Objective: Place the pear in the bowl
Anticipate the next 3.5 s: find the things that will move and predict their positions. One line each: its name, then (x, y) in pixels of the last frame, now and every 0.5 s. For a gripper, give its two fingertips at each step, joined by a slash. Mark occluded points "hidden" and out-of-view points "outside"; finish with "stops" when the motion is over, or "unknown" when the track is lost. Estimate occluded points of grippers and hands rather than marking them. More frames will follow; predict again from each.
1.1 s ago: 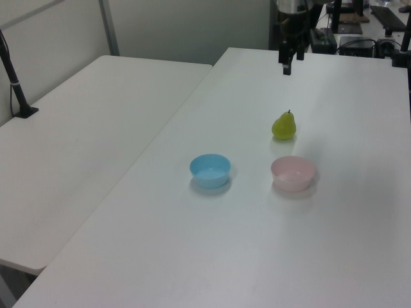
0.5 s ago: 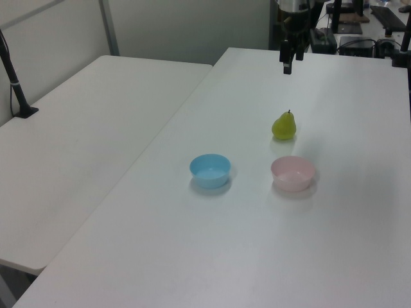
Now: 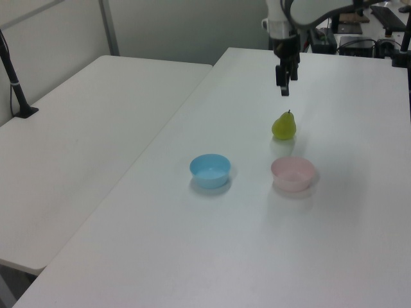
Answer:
green pear: (284, 127) (284, 127) (284, 127) (285, 116) (288, 115) (288, 145) (286, 165) (287, 170)
gripper: (294, 80)/(286, 95) (286, 109)/(281, 125) (283, 123)/(281, 135) (283, 113)/(282, 123) (284, 106)/(284, 117) (285, 141)/(287, 155) (285, 160)/(288, 175) (281, 145)/(283, 165)

